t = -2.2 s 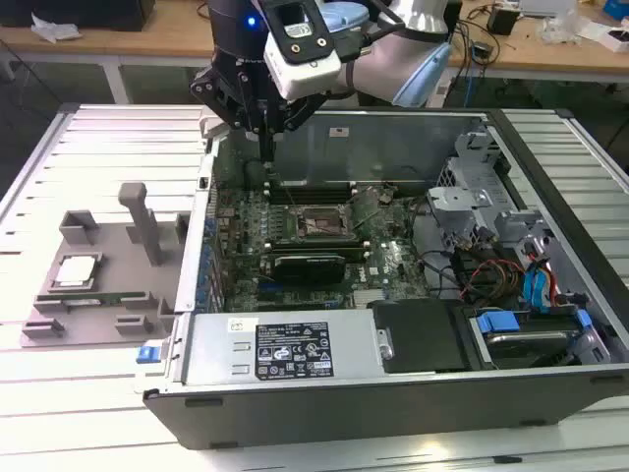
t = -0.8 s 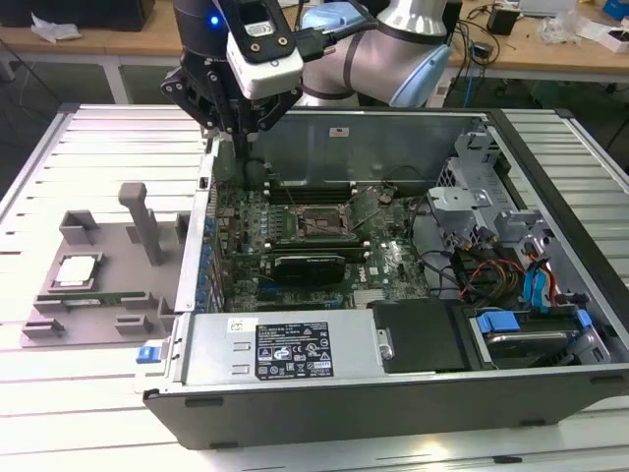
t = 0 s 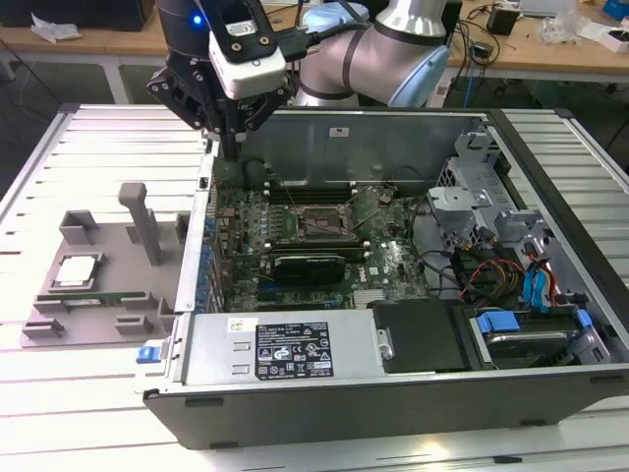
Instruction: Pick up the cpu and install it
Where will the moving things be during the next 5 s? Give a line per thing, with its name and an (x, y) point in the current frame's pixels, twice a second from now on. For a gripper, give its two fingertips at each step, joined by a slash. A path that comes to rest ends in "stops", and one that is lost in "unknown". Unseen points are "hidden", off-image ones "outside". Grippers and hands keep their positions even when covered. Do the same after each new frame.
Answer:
gripper: (236, 166)/(235, 166) (228, 166)/(228, 166) (222, 166)/(221, 166) (215, 166)/(215, 166) (210, 166)/(209, 166) (202, 166)/(201, 166) (195, 166)/(195, 166) (189, 166)/(188, 166) (182, 167)/(182, 166) (175, 167)/(175, 167) (170, 167)/(169, 167)

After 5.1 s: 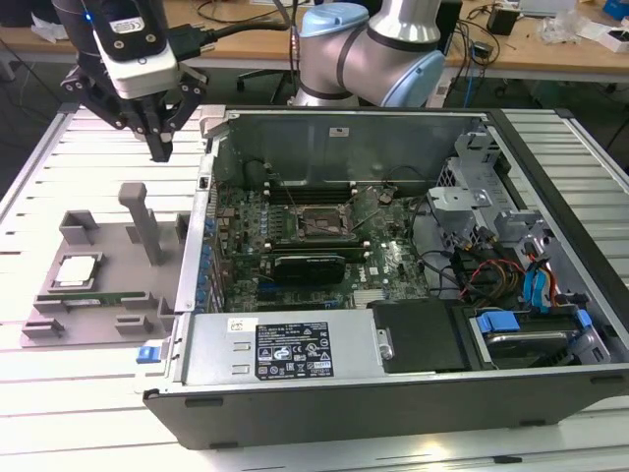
gripper: (168, 167)/(168, 167) (162, 167)/(161, 167) (154, 167)/(154, 167) (146, 167)/(145, 167) (140, 167)/(139, 167) (132, 167)/(132, 167) (125, 167)/(124, 167) (118, 167)/(117, 167) (109, 167)/(108, 167) (103, 168)/(102, 168) (97, 168)/(97, 168)

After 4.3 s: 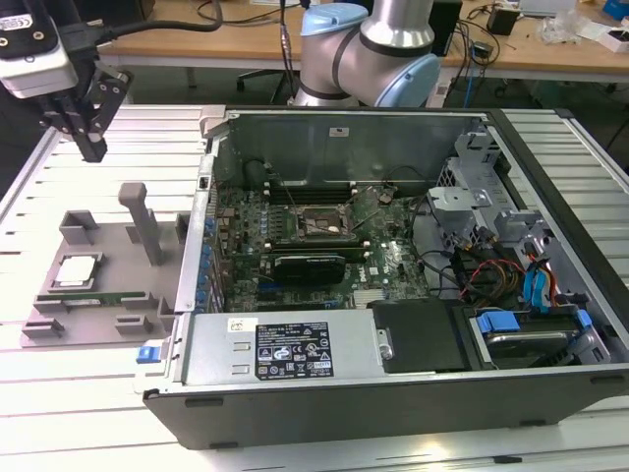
gripper: (105, 168)/(105, 168) (100, 168)/(99, 168) (93, 168)/(93, 168) (86, 168)/(85, 168) (77, 168)/(76, 168) (68, 168)/(67, 168) (60, 168)/(59, 168) (52, 168)/(52, 168) (44, 168)/(43, 168) (36, 168)/(35, 168) (29, 168)/(29, 168)

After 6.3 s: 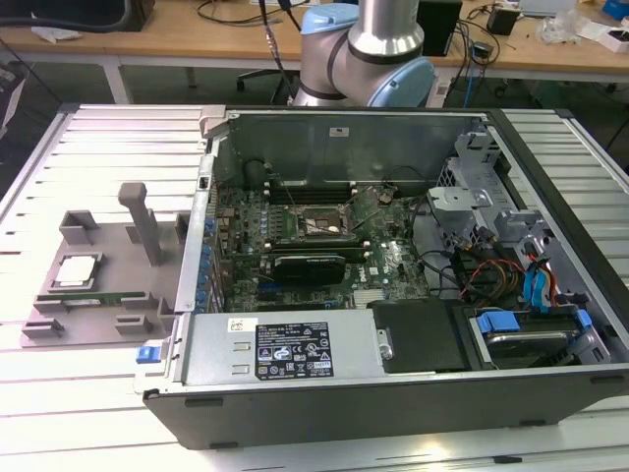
gripper: (10, 168)/(10, 168) outside outside outside outside outside outside outside (12, 167)/outside (14, 167)/outside (12, 171)/outside

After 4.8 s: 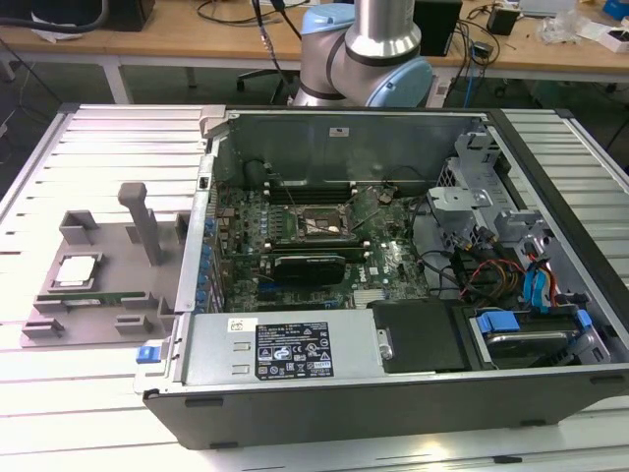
gripper: (13, 169)/outside (12, 171)/outside (12, 172)/outside (14, 174)/outside (16, 177)/outside (17, 178)/outside (18, 180)/outside (19, 182)/outside (20, 183)/outside stops

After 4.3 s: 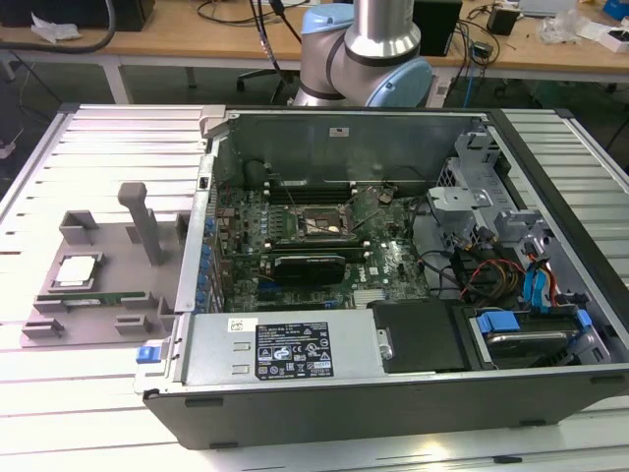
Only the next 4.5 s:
gripper: (21, 184)/outside (22, 186)/outside (22, 187)/outside (23, 189)/outside (24, 190)/outside (25, 191)/outside (26, 192)/outside stops

